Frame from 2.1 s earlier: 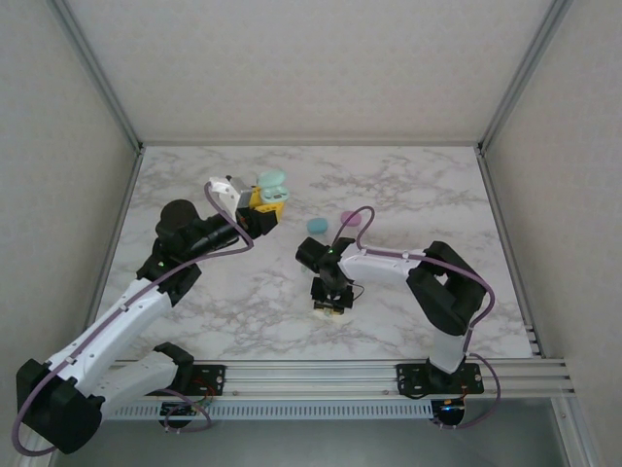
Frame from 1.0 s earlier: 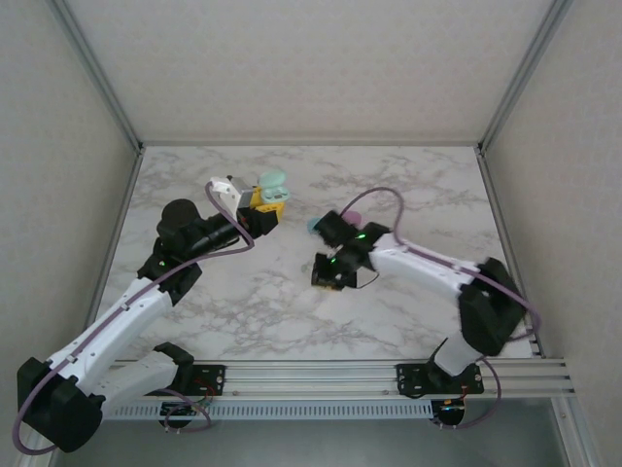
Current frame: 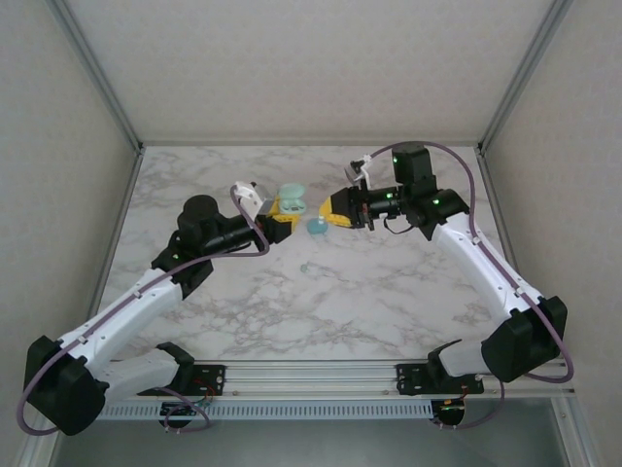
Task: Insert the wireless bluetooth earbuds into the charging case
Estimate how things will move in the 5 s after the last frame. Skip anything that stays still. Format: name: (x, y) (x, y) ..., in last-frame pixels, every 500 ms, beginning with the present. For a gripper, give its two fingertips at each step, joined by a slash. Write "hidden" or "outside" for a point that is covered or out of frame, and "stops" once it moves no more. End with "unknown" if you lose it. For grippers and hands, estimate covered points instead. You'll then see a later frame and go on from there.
mint green charging case: (292, 198) (295, 198) (298, 197) (299, 198) (299, 198) (299, 199) (299, 199) (299, 199) (299, 199) (298, 194) (277, 184)
mint green earbud: (321, 219) (312, 214) (304, 209) (300, 207) (296, 205) (296, 205) (295, 205) (294, 205) (294, 205) (293, 201) (273, 193)
robot's left gripper: (289, 205)/(297, 215) (295, 205)/(302, 215) (297, 203)/(304, 213) (298, 204)/(304, 214) (298, 204)/(304, 214) (298, 204)/(305, 214) (298, 204)/(305, 214) (299, 204)/(305, 214) (299, 203)/(305, 213) (297, 200)/(304, 210) (273, 188)/(283, 198)
robot's right gripper: (321, 213)/(322, 216) (317, 198)/(318, 202) (303, 204)/(305, 208) (299, 202)/(301, 205) (295, 199)/(297, 203) (295, 199)/(297, 202) (293, 199)/(297, 203) (291, 199)/(298, 203) (292, 196)/(300, 203) (295, 195)/(305, 202) (355, 202)/(365, 208)

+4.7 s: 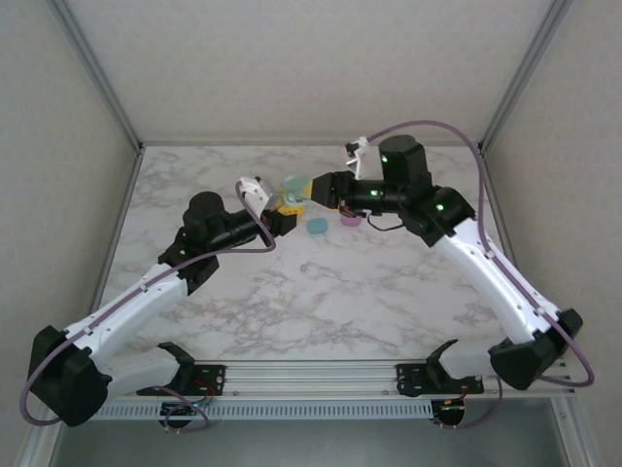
mint green charging case: (296, 192) (268, 183) (259, 185) (260, 186) (261, 186) (263, 186) (266, 186) (277, 187) (290, 188) (295, 189) (298, 191)
mint green earbud: (292, 198) (265, 191) (256, 194) (257, 195) (258, 194) (260, 194) (263, 194) (274, 195) (286, 195) (290, 196) (294, 198)
mint green earbud: (304, 268) (304, 268) (304, 268) (304, 268) (305, 268) (306, 268) (313, 261) (337, 232) (344, 210) (334, 200) (318, 197)
robot's left gripper: (293, 196)/(301, 206) (264, 187)/(274, 197) (254, 189)/(265, 199) (255, 190)/(266, 200) (258, 190)/(268, 200) (259, 190)/(269, 200) (261, 190)/(271, 200) (273, 193)/(283, 202) (287, 194)/(296, 203) (292, 194)/(300, 204) (296, 196)/(303, 207)
robot's right gripper: (305, 193)/(315, 198) (340, 228)/(351, 233) (304, 257)/(315, 258) (296, 264)/(307, 263) (299, 267)/(308, 266) (300, 269)/(308, 268) (302, 265)/(307, 265) (331, 227)/(336, 229) (343, 203)/(347, 204) (332, 194)/(335, 195) (315, 190)/(318, 191)

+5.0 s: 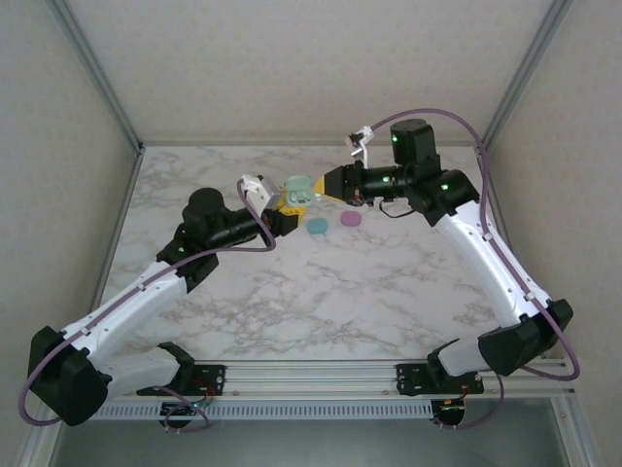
robot's right gripper: (315, 190)/(317, 191) (307, 193)/(309, 195) (307, 192)/(310, 194) (306, 192)/(310, 194) (306, 191)/(312, 194) (309, 187)/(319, 191) (314, 155)/(328, 164) (304, 176)/(320, 185) (313, 194)/(325, 203) (308, 190)/(312, 201) (305, 190)/(307, 199)

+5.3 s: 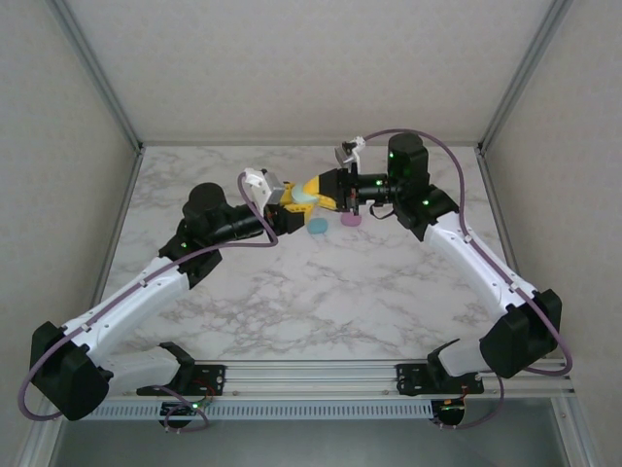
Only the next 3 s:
mint green charging case: (304, 195) (311, 199) (316, 260) (320, 263) (324, 266) stops
robot's left gripper: (305, 192)/(312, 204) (296, 189)/(311, 210) (264, 176)/(290, 198) (256, 176)/(286, 196) (237, 179)/(274, 195) (163, 231)/(200, 223) (173, 223)/(207, 218)
robot's right gripper: (306, 193)/(307, 196) (315, 200)/(317, 204) (313, 261)/(318, 265) (313, 261)/(323, 267) (360, 230)/(389, 237) (414, 239)/(447, 244) (402, 234)/(434, 235)

